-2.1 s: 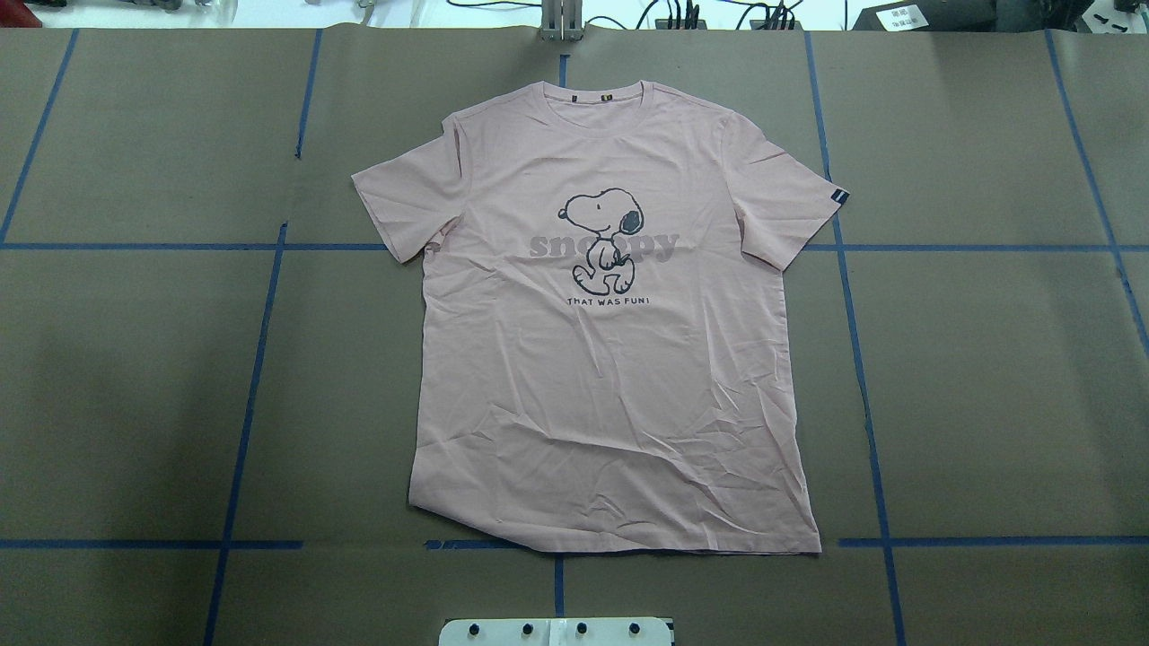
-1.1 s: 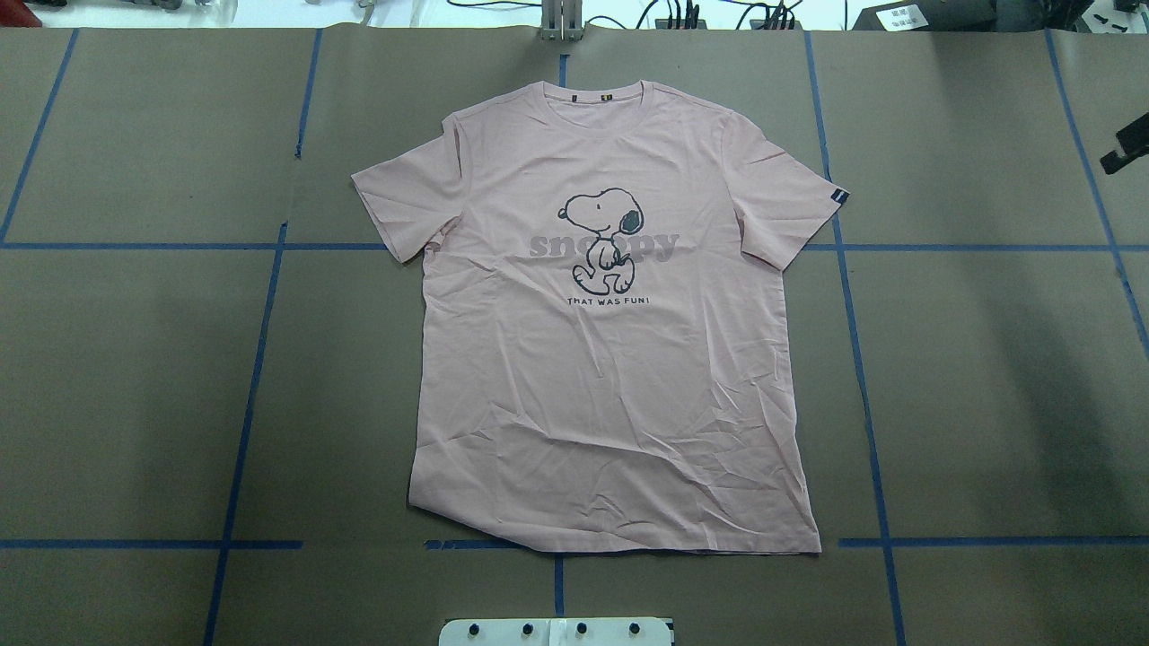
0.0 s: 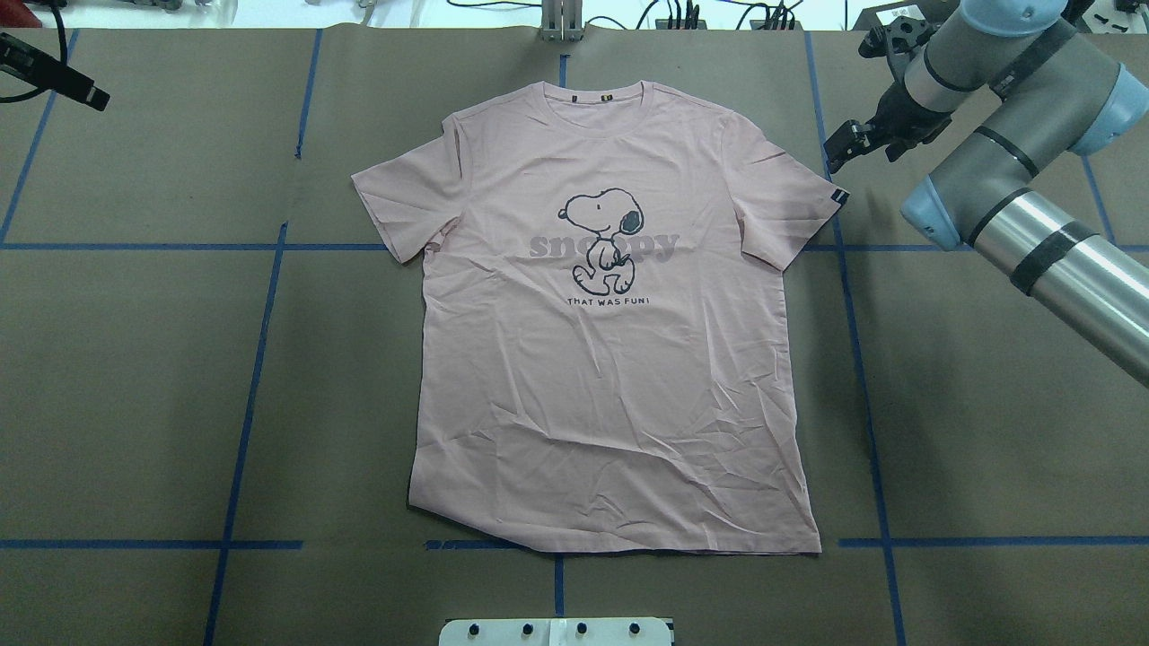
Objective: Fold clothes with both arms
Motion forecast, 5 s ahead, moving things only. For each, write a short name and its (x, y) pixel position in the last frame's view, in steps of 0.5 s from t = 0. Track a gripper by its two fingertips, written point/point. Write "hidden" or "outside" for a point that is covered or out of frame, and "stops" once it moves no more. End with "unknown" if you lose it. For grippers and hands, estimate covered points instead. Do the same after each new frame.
robot's left gripper: (43, 74)/(104, 102) (46, 68)/(109, 92) (46, 64)/(109, 88) (47, 66)/(110, 89) (45, 68)/(108, 91) (43, 69)/(106, 93) (44, 69)/(107, 93) (47, 68)/(110, 91) (141, 106)/(207, 115) (284, 179)/(346, 171) (326, 185)/(385, 178)
robot's right gripper: (830, 171)/(885, 160) (819, 193)/(873, 183) (824, 201)/(862, 194) (836, 196)/(837, 196) (806, 180)/(807, 180) (739, 189)/(740, 189) (678, 153)/(679, 153) (635, 166)/(666, 163) (625, 168)/(687, 172) (723, 187)/(790, 194) (770, 195)/(837, 200)

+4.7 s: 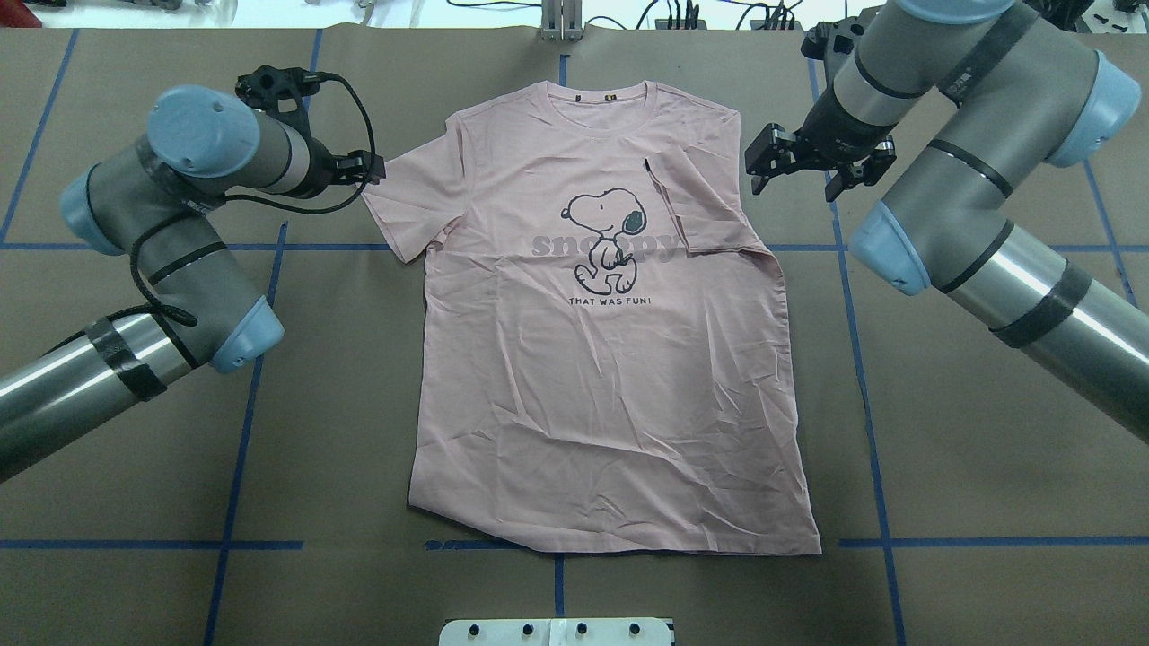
robot's left gripper: (313, 185)/(374, 178) (330, 180)/(388, 173) (333, 179)/(388, 172) (336, 182)/(386, 176) (348, 179)/(383, 176) (375, 169)/(376, 169) (422, 150)/(422, 150) (522, 173)/(523, 172) (517, 168)/(548, 158) (483, 206)/(544, 188) (379, 265)/(446, 253)
robot's right gripper: (755, 191)/(822, 197) (770, 196)/(837, 201) (768, 196)/(834, 201) (767, 197)/(833, 202) (767, 196)/(834, 201) (769, 197)/(836, 203) (769, 198)/(836, 203) (766, 199)/(833, 204) (761, 204)/(828, 209) (758, 209)/(824, 216) (763, 306)/(829, 319)

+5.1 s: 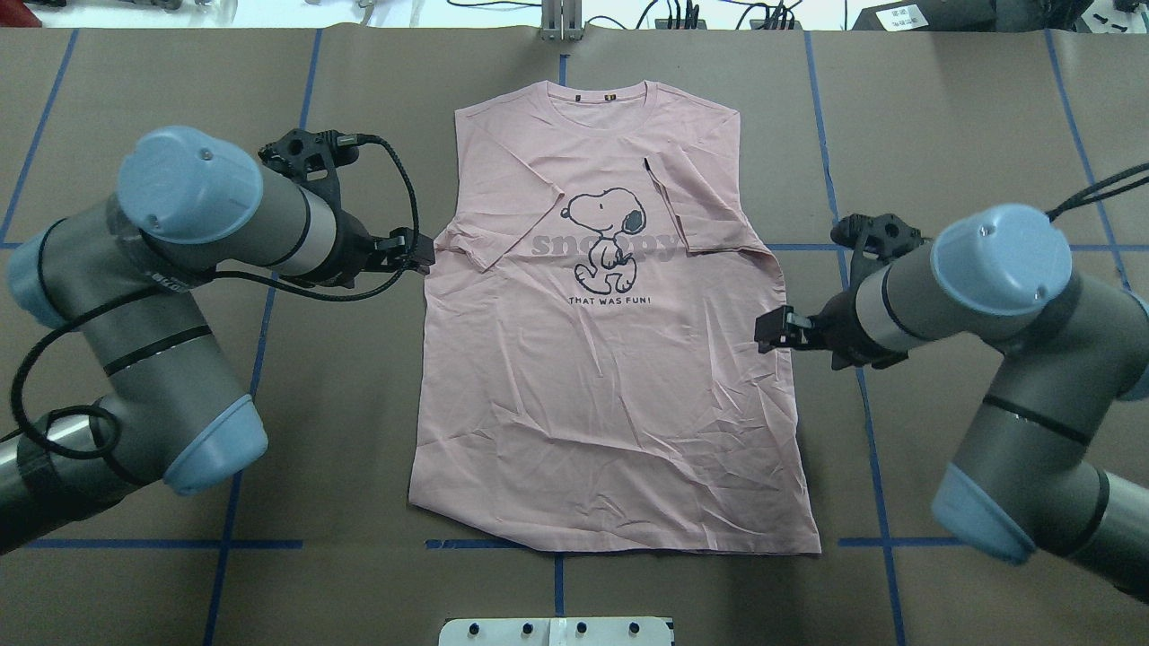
robot's left gripper: (360, 276)/(428, 264) (331, 288)/(402, 277) (333, 289)/(407, 277) (333, 289)/(407, 276) (332, 286)/(406, 274) (331, 285)/(406, 273) (334, 292)/(408, 279) (374, 429)/(445, 402) (386, 532)/(455, 497) (384, 530)/(450, 495) (400, 528)/(466, 493)
robot's right gripper: (763, 342)/(830, 355) (765, 460)/(834, 476) (771, 509)/(841, 525) (773, 521)/(843, 536) (777, 526)/(843, 540) (793, 539)/(816, 544) (799, 537)/(801, 537) (794, 514)/(796, 514) (789, 501)/(791, 502) stops

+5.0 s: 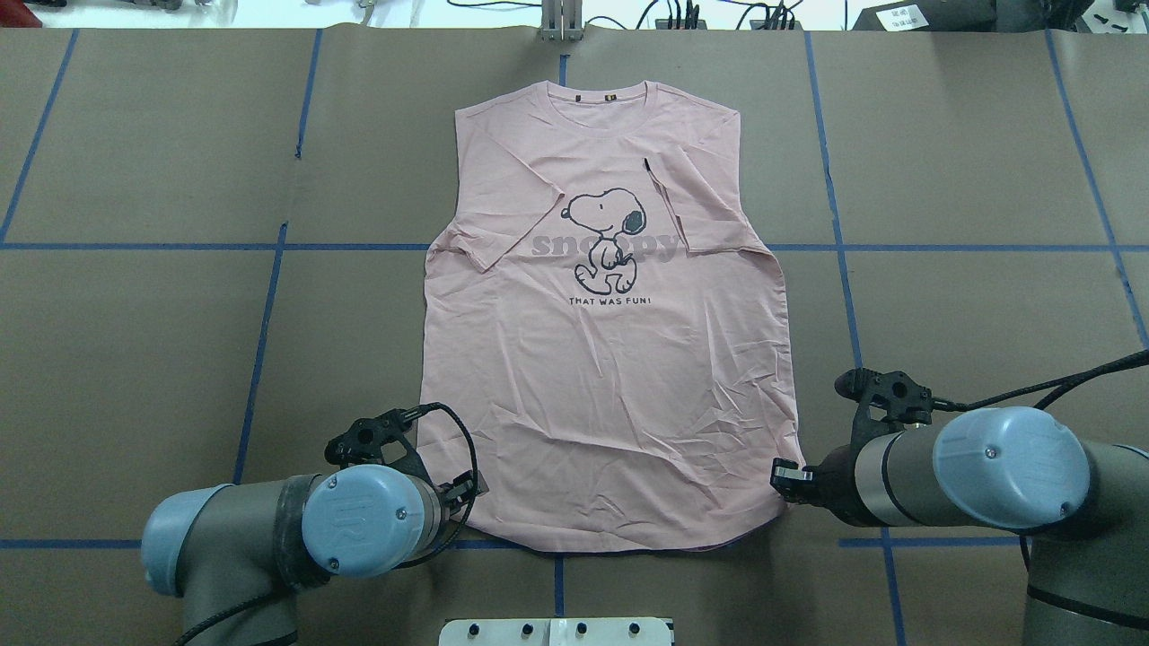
robot's left gripper: (400, 528)/(465, 493) (417, 524)/(467, 496) (441, 511)/(448, 506) (439, 507)/(448, 501) (407, 513)/(463, 481) (400, 519)/(464, 482) (398, 522)/(461, 484) (402, 520)/(459, 486) (420, 512)/(447, 495) (437, 504)/(438, 503) (432, 509)/(433, 508)

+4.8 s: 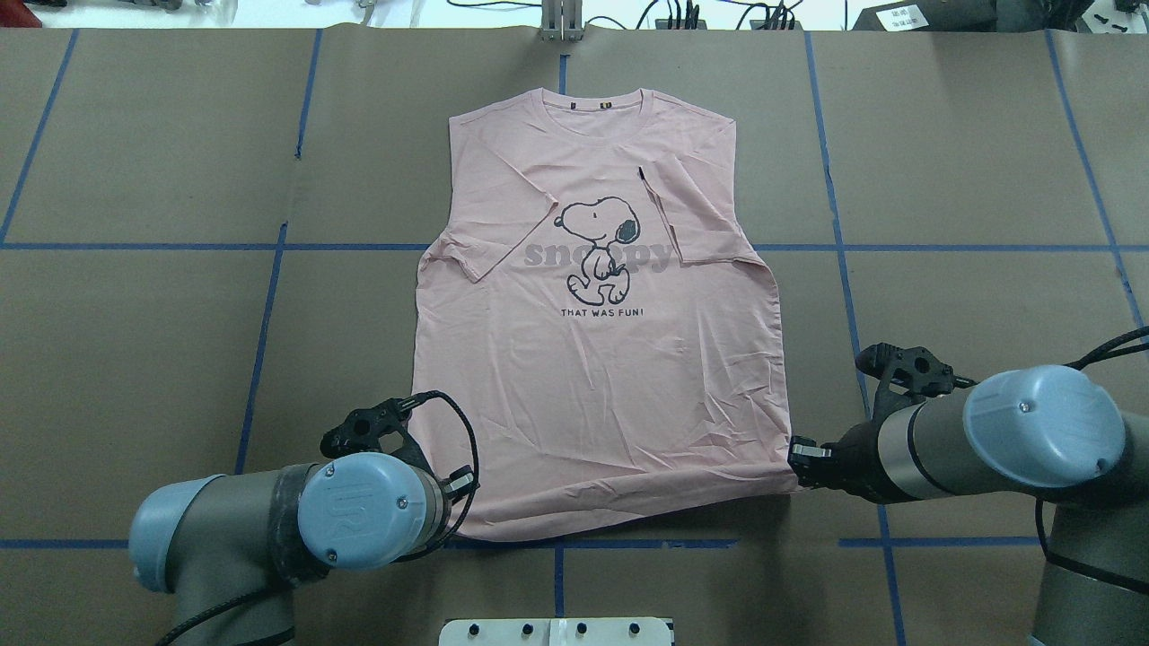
pink Snoopy T-shirt: (596, 316) (591, 337) (588, 373) (584, 387) (580, 327) (577, 305) (574, 288) stops
robot's left gripper: (435, 505)/(437, 504) (423, 519)/(425, 518) (402, 584)/(404, 583) (396, 549)/(398, 548) (380, 424)/(381, 424) (405, 325)/(406, 324) (399, 236)/(400, 235) (407, 224)/(408, 223) (413, 221)/(415, 220) (386, 224)/(428, 208) (370, 226)/(429, 203)
robot's right gripper: (804, 478)/(806, 478) (814, 507)/(816, 507) (847, 597)/(849, 597) (826, 527)/(828, 528) (787, 347)/(789, 347) (753, 222)/(754, 223) (733, 170)/(734, 171) (726, 157)/(728, 158) (713, 159)/(714, 160) (706, 164)/(727, 175) (712, 171)/(764, 195)

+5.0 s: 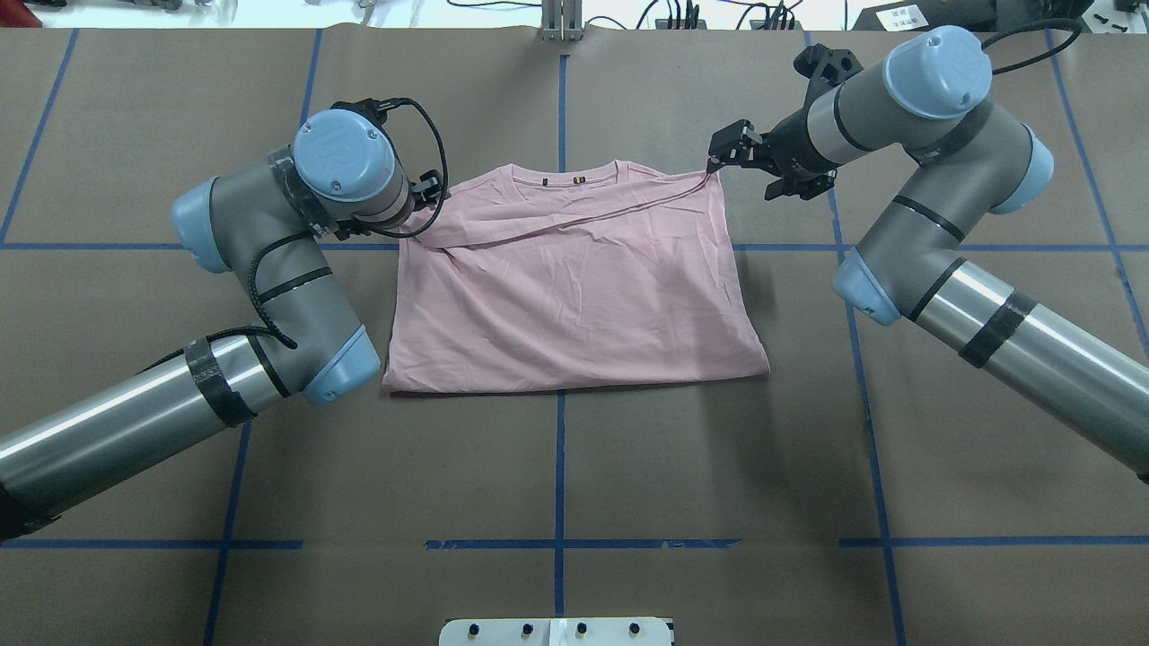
pink Snoopy T-shirt: (573, 282) (573, 282) (573, 282) (573, 282) (573, 282) (573, 282) (573, 282) (605, 312) (658, 375) (703, 440) (700, 441)
robot's left gripper: (370, 226)/(429, 203) (366, 227)/(427, 203) (367, 232)/(428, 207) (366, 234)/(429, 209) (360, 240)/(423, 215) (366, 247)/(428, 221) (369, 252)/(432, 226) (374, 262)/(436, 235) (384, 286)/(447, 258) (401, 318)/(465, 290) (443, 439)/(505, 406)
robot's right gripper: (712, 171)/(764, 194) (716, 220)/(770, 244) (709, 294)/(769, 315) (725, 339)/(786, 357) (724, 362)/(785, 378) (733, 366)/(770, 376) (753, 364)/(755, 365) (780, 396)/(782, 396) (832, 555)/(835, 555) (810, 639)/(834, 643) (764, 525)/(833, 547)

